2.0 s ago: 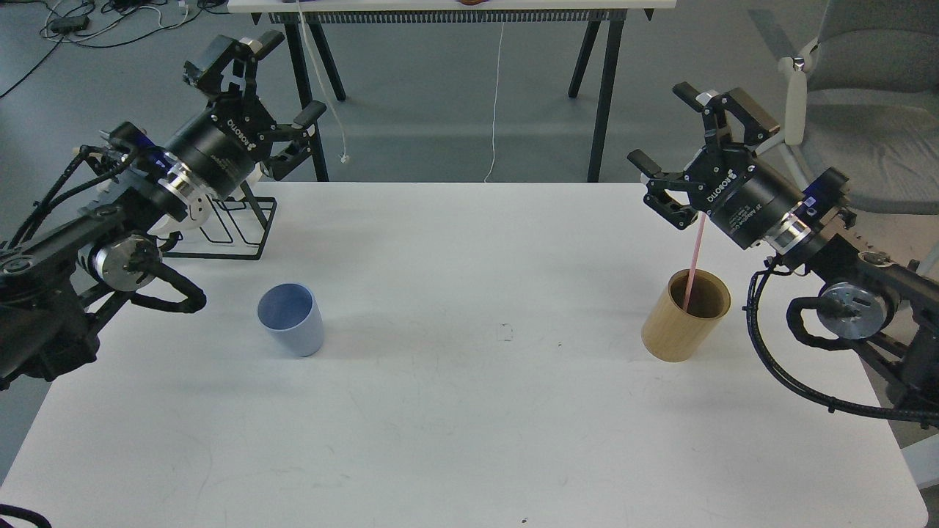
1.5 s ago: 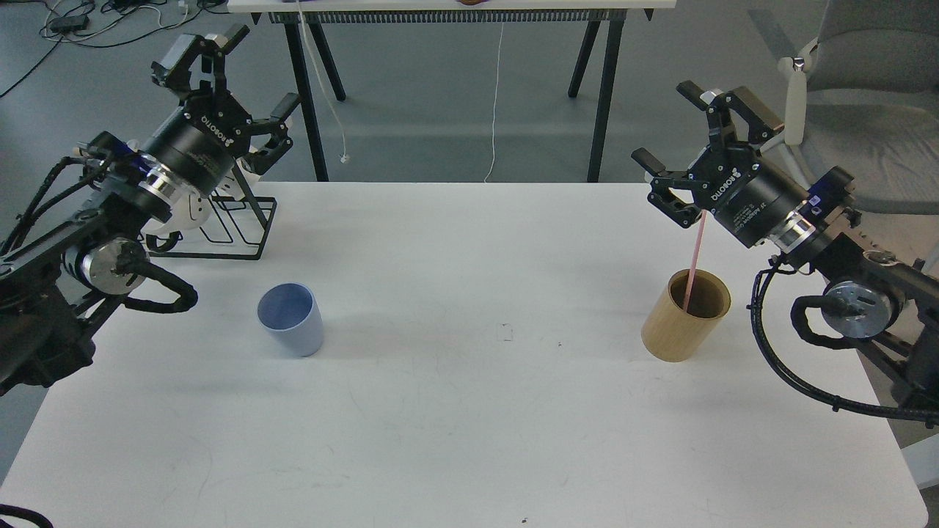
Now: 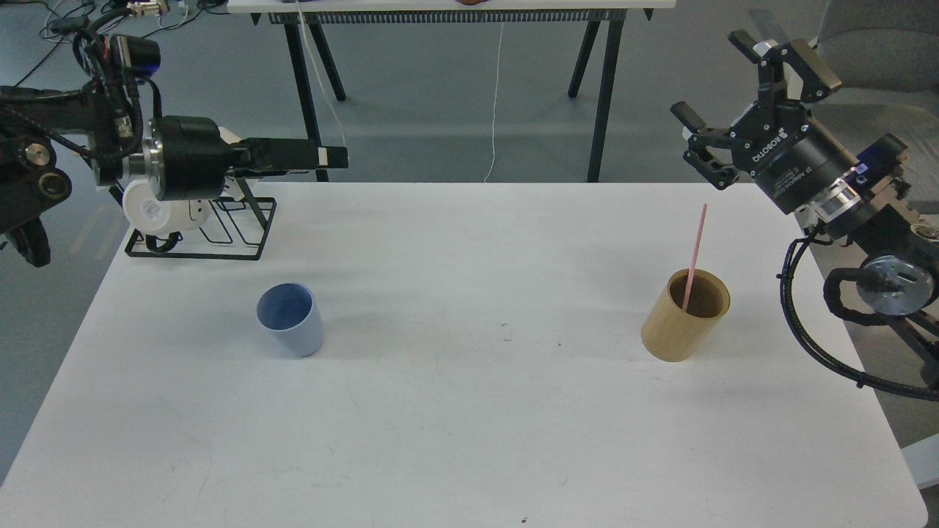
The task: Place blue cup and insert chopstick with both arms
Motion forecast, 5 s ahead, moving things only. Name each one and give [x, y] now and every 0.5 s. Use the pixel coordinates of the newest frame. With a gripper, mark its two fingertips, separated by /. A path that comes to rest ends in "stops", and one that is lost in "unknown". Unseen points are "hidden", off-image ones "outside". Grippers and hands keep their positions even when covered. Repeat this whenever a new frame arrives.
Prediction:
blue cup: [291, 318] [291, 318] [291, 318] [291, 318] [291, 318] [291, 317] [340, 191] [468, 217] [441, 288] [428, 308] [428, 311]
robot's left gripper: [326, 176]/[288, 181] [292, 270]/[250, 256] [272, 305]/[228, 289] [266, 314]/[226, 302] [268, 315]/[241, 307] [255, 316]/[255, 316] [291, 210]/[290, 210] [433, 206]/[433, 205] [415, 273]/[414, 272] [405, 297]/[401, 292] [416, 302]/[399, 278]
robot's right gripper: [718, 32]/[664, 100] [721, 38]/[667, 105] [727, 40]/[673, 107] [728, 44]/[675, 110] [738, 46]/[685, 112] [739, 45]/[686, 112] outside/[746, 55] outside outside outside outside

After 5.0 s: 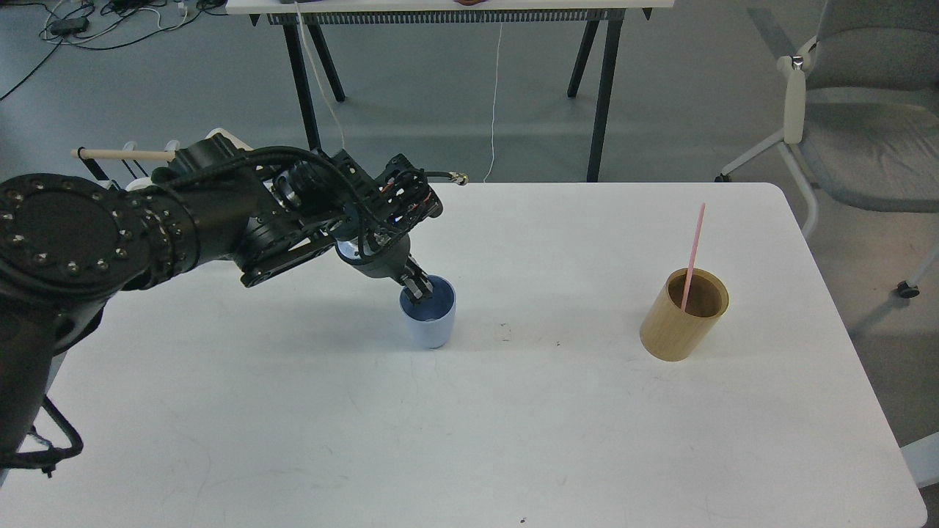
pink chopstick: [693, 271] [693, 271] [693, 271] [691, 271] [688, 271] [685, 271] [689, 240] [674, 127] [473, 159] [442, 199] [449, 199]
robot's left gripper: [414, 302]/[398, 280] [426, 236]/[384, 226] [351, 95]/[353, 147] [345, 114]/[351, 166] [343, 122]/[350, 173] [341, 126]/[348, 177] [342, 125]/[349, 176] [337, 143]/[344, 193] [279, 169]/[286, 218] [268, 170]/[277, 219] [270, 171]/[278, 220]
robot's right gripper: outside [835, 127]/[838, 172] [705, 209]/[745, 207] [645, 219]/[670, 216] [647, 215]/[663, 213] [659, 215]/[664, 214] [677, 190]/[678, 190] [684, 48]/[685, 48] [439, 96]/[439, 96] [413, 145]/[414, 145] [420, 144]/[420, 144]

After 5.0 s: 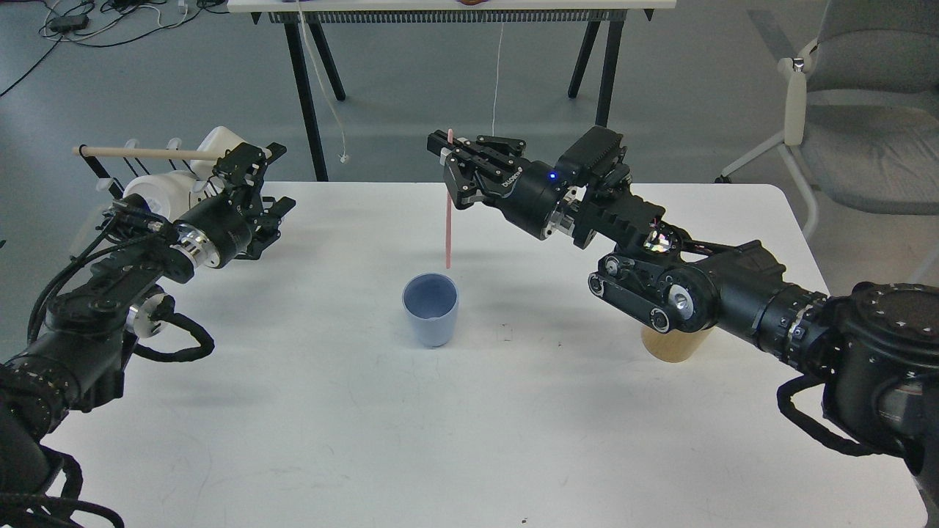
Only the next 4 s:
pink chopstick: [449, 199] [420, 180] [404, 199] [401, 219] [407, 226] [421, 232] [430, 241] [422, 264] [430, 267]
robot's left gripper: [270, 171]/[278, 220] [269, 171]/[277, 220] [269, 172]/[277, 220] [270, 172]/[279, 221] [272, 172]/[280, 221] [273, 172]/[281, 221] [275, 172]/[283, 221] [277, 172]/[285, 221] [244, 151]/[262, 202]
robot's right gripper: [419, 144]/[420, 144] [390, 123]/[390, 123] [371, 140]/[371, 140] [365, 167]/[365, 167] [369, 172]/[369, 171] [390, 170]/[390, 170] [391, 192]/[407, 179] [385, 182]/[425, 153] [527, 50]/[536, 98]

